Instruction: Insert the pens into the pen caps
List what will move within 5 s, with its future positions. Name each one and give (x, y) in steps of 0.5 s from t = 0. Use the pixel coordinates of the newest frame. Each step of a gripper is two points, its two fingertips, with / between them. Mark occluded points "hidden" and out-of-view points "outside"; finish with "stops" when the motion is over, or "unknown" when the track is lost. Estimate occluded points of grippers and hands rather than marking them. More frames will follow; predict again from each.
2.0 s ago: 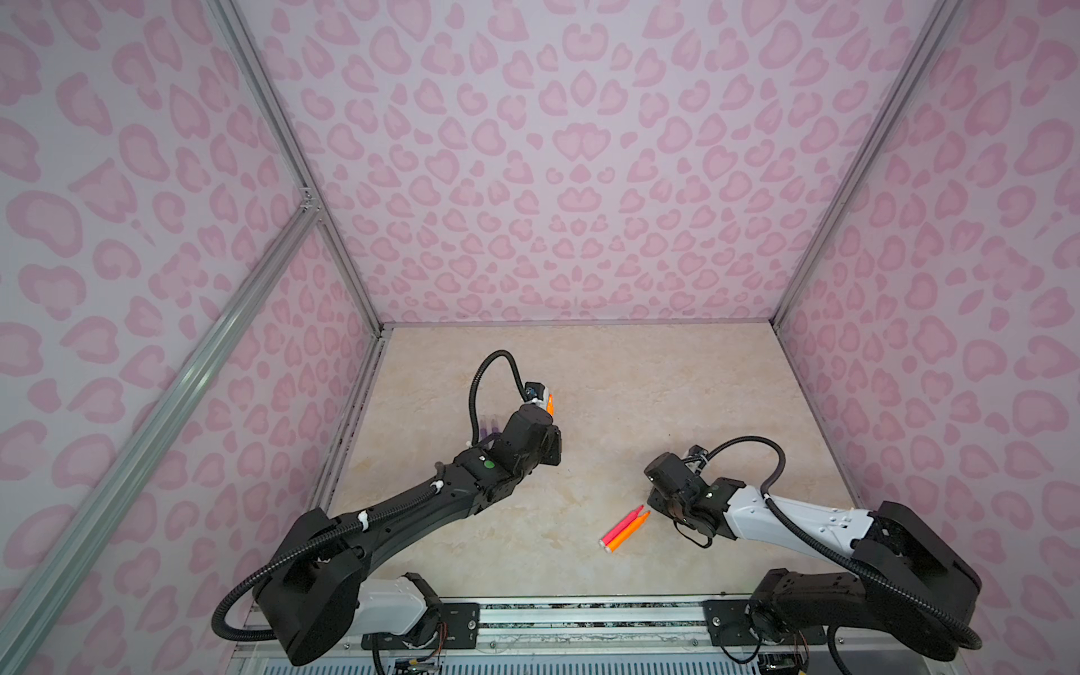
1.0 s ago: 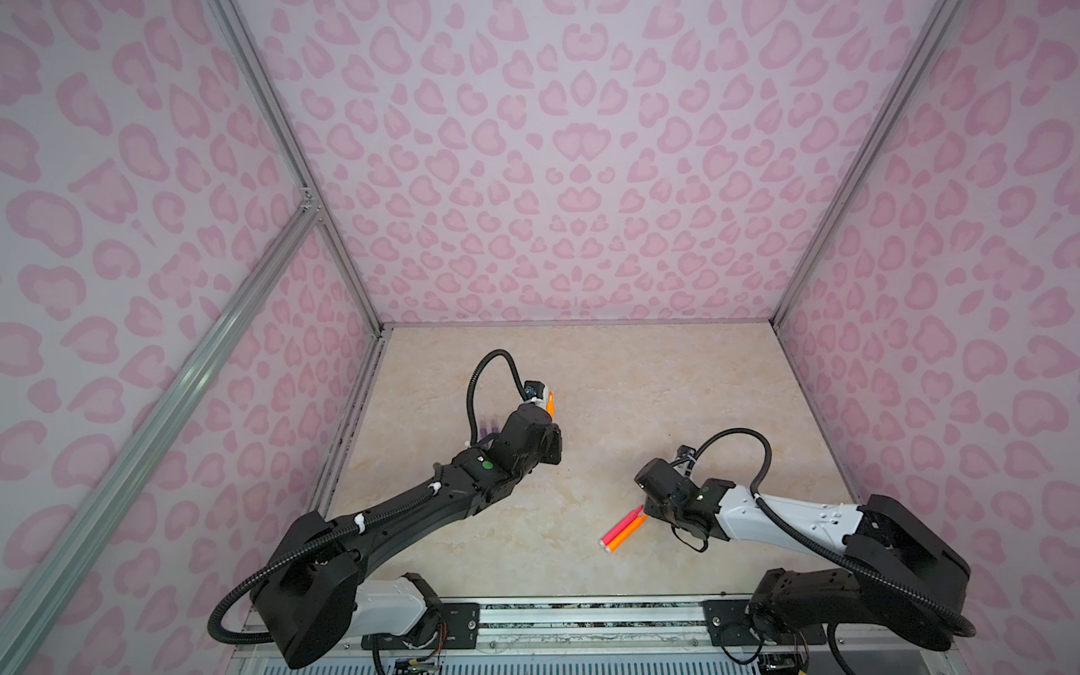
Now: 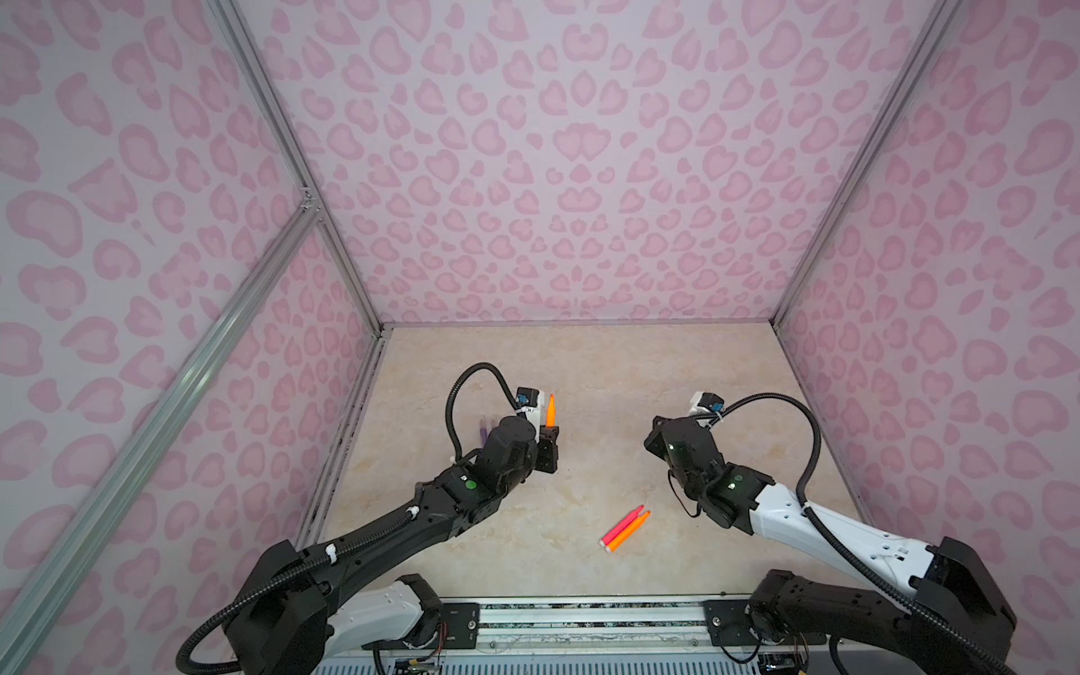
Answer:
orange highlighter pen: (548, 425) (579, 434) (604, 445) (613, 451) (611, 447) (609, 444) (603, 445) (596, 448) (595, 451) (600, 448) (603, 443)
clear pen cap: hidden hidden (628, 397) (629, 400) (623, 402) (616, 405) (609, 410) (603, 415) (601, 419) (603, 413) (608, 407)
robot's left gripper: (552, 428)/(557, 429) (584, 440)/(588, 442) (607, 454)/(611, 457) (615, 457)/(619, 460) (614, 454)/(619, 457) (611, 452)/(615, 455) (606, 449)/(611, 452) (599, 452)/(603, 454) (602, 456)/(606, 458) (608, 449)/(612, 451) (605, 446)/(610, 449)
robot's right gripper: (657, 419)/(661, 422) (656, 388)/(660, 390) (630, 392)/(633, 393) (632, 396)/(635, 396) (620, 401)/(623, 401) (619, 402)/(621, 402) (611, 408)/(613, 408) (604, 415)/(606, 415) (604, 416)/(606, 416) (600, 406)/(612, 406) (613, 401)/(629, 403)

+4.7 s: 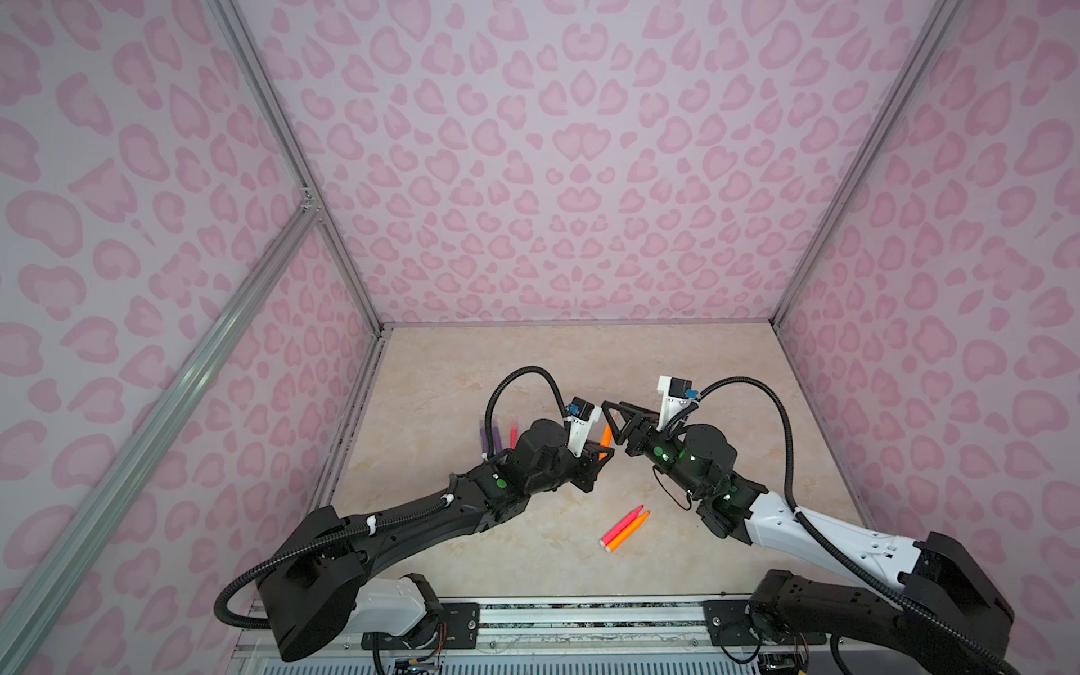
orange highlighter pen: (602, 445) (604, 441) (605, 444) (596, 446) (583, 447) (570, 449) (558, 454) (545, 459) (545, 441) (545, 422) (539, 438)
clear pen cap: (604, 408) (611, 406) (610, 408) (599, 409) (585, 410) (572, 413) (560, 419) (548, 425) (547, 410) (545, 395) hidden
robot's left gripper: (608, 449)/(612, 452) (605, 448)/(609, 451) (608, 450)/(613, 453) (603, 449)/(608, 452) (590, 450)/(594, 453) (569, 450)/(574, 452) (550, 449)/(555, 451) (544, 460)/(548, 462) (551, 463)/(556, 466) (547, 426)/(552, 426) (538, 443)/(544, 443)
robot's right gripper: (604, 403)/(619, 404) (617, 401)/(632, 403) (608, 399)/(617, 401) (604, 401)/(606, 401) (589, 404)/(592, 405) (565, 407)/(568, 407) (548, 408)/(550, 408) (544, 421)/(547, 421) (550, 423)/(553, 423) (583, 419)/(599, 422) (618, 414)/(632, 418)

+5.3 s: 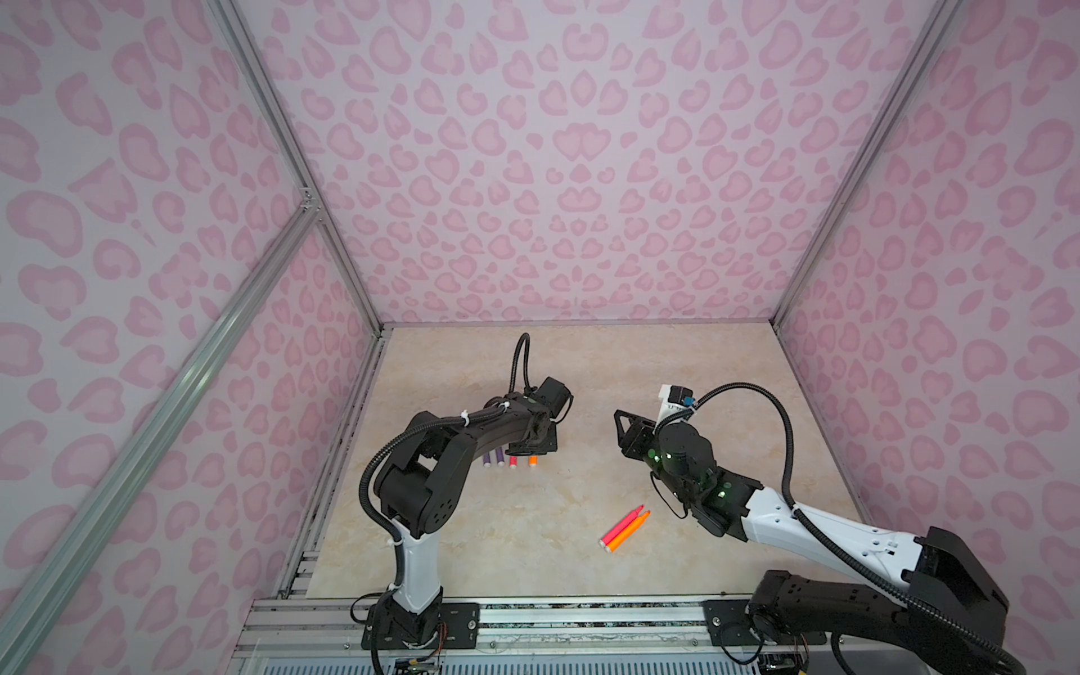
pink highlighter pen: (621, 525) (621, 525) (621, 525) (621, 525) (621, 525) (621, 524) (621, 523) (619, 520) (596, 459) (563, 429) (562, 430)
orange highlighter pen: (628, 530) (628, 530) (628, 530) (628, 530) (628, 530) (634, 536) (659, 563) (670, 575) stops
robot's left gripper: (531, 447)/(536, 447) (524, 446)/(537, 446) (565, 440)/(583, 446) (589, 485)/(605, 498) (611, 506)/(624, 522) (614, 512)/(626, 528) (612, 516)/(622, 531) (617, 521)/(619, 523) (591, 464)/(594, 466) (545, 433)/(549, 434) (554, 429)/(558, 430)
robot's right gripper: (616, 413)/(630, 417) (621, 418)/(634, 423) (644, 410)/(656, 417) (696, 410)/(709, 419) (709, 412)/(723, 423) (709, 414)/(723, 425) (708, 414)/(722, 425) (706, 413)/(720, 424) (694, 409)/(708, 419) (658, 406)/(673, 413) (603, 417)/(619, 417)

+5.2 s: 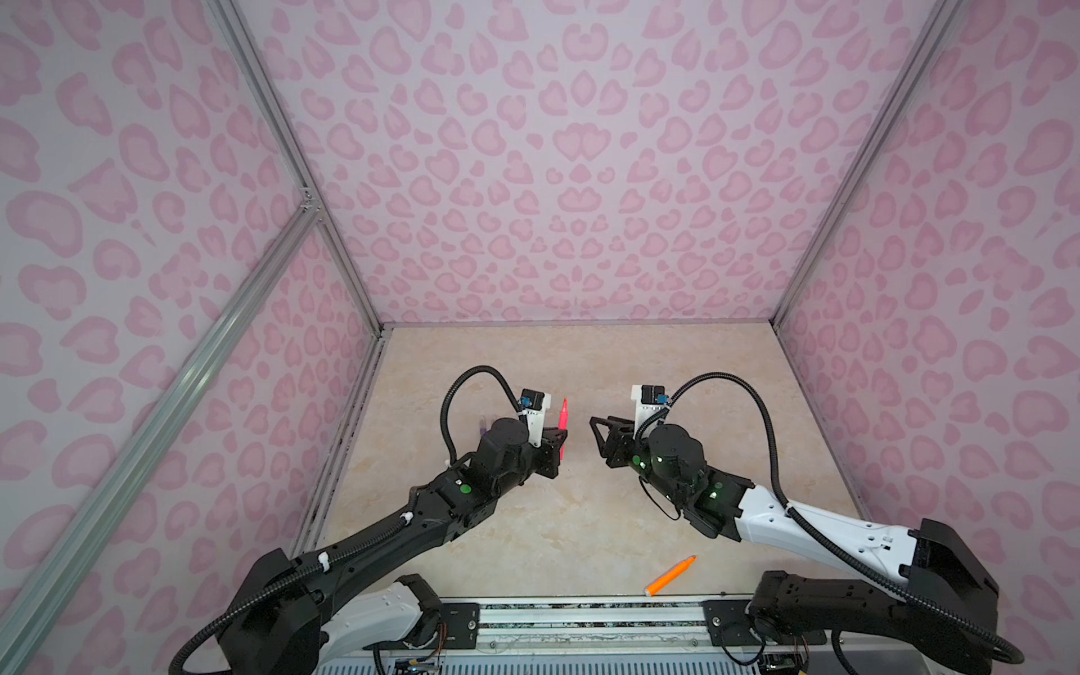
pink highlighter pen: (562, 430) (589, 442) (588, 443) (587, 443) (585, 445) (579, 444) (567, 436) (546, 424) (551, 426) stops
robot's left gripper: (562, 432)/(566, 433) (589, 444)/(592, 446) (590, 446)/(594, 448) (585, 444)/(595, 451) (585, 445)/(600, 456) (588, 449)/(592, 452) (568, 430)/(574, 432) (550, 425)/(555, 425) (556, 429)/(561, 430) stops
robot's right gripper: (592, 419)/(607, 419) (578, 425)/(590, 425) (585, 425)/(588, 425) (584, 422)/(587, 422) (585, 427)/(589, 427) (577, 431)/(580, 431) (585, 429)/(602, 430) (654, 417)/(669, 428) (670, 456)/(684, 469) (670, 470)/(682, 483) (665, 462)/(676, 473)

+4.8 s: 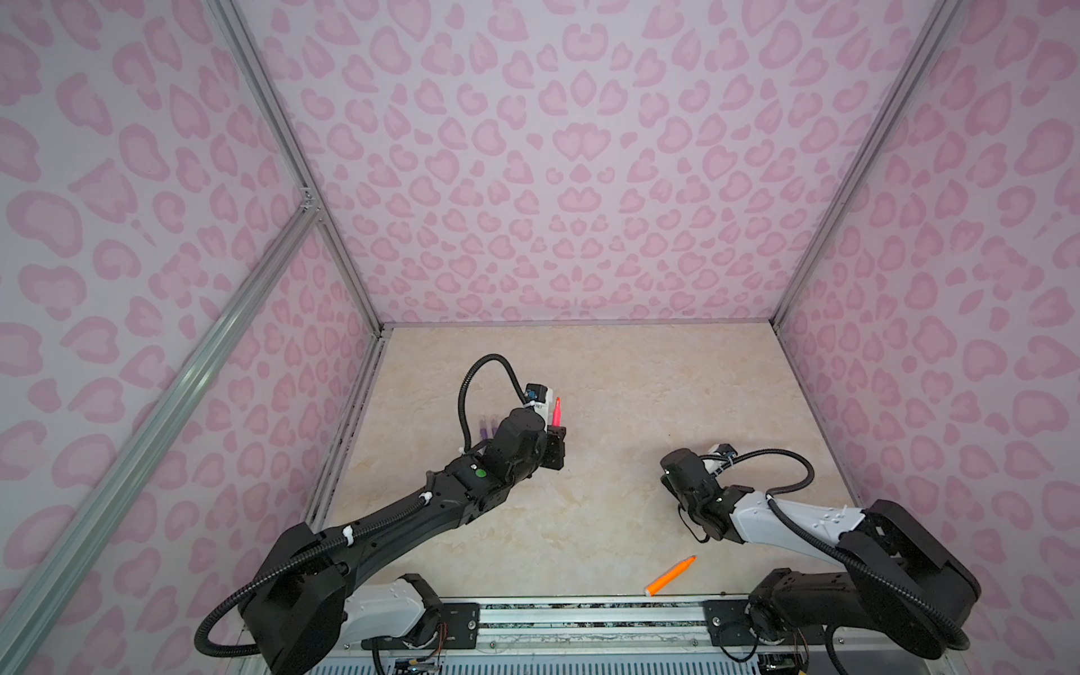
robot's right gripper: (673, 468)/(685, 480) (654, 458)/(664, 467) (655, 450)/(672, 456) (648, 464)/(665, 466) (647, 467)/(659, 468) (652, 469)/(665, 470) (652, 469)/(661, 470) (652, 474)/(663, 474) (652, 473)/(660, 473) (651, 469)/(658, 470) (647, 427)/(651, 428)

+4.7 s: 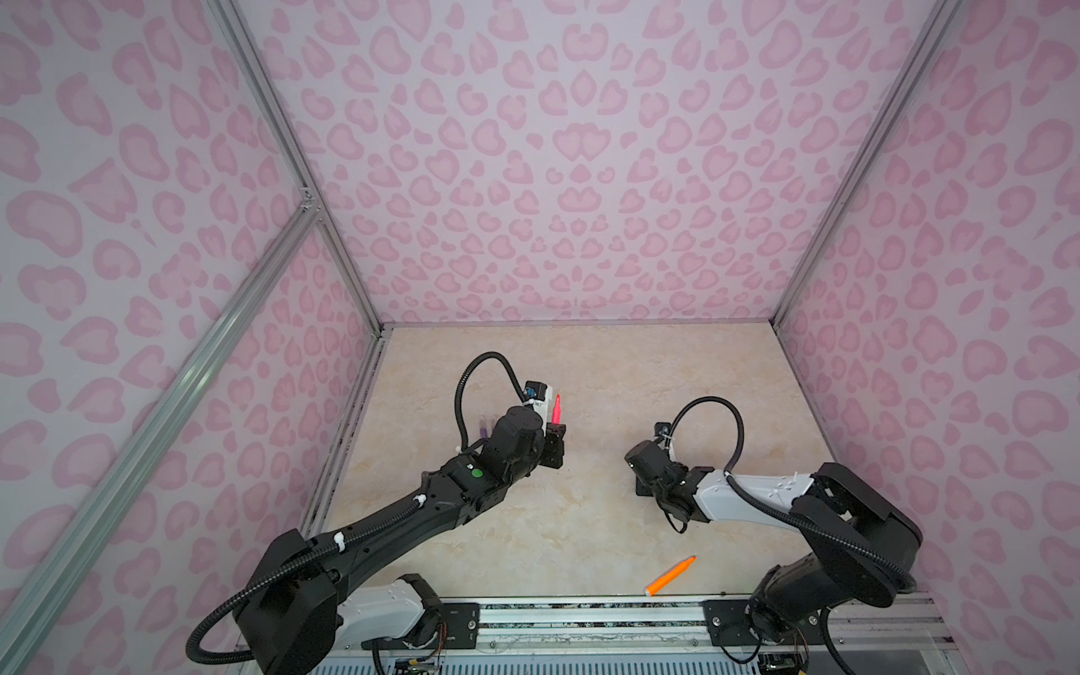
pink highlighter pen: (555, 424) (562, 429) (584, 439) (614, 451) (612, 451) (610, 451) stops
clear pen cap: hidden hidden hidden (639, 396) (628, 400) (621, 405) (616, 408) stops
robot's left gripper: (559, 427)/(564, 428) (559, 430)/(565, 431) (586, 441)/(591, 443) (619, 460)/(624, 463) (616, 456)/(621, 459) stops
robot's right gripper: (653, 469)/(657, 469) (647, 396)/(651, 397) (639, 390)/(642, 390) (646, 388)/(650, 388) (629, 395)/(631, 396) (623, 403)/(625, 404) (618, 406)/(621, 407) stops

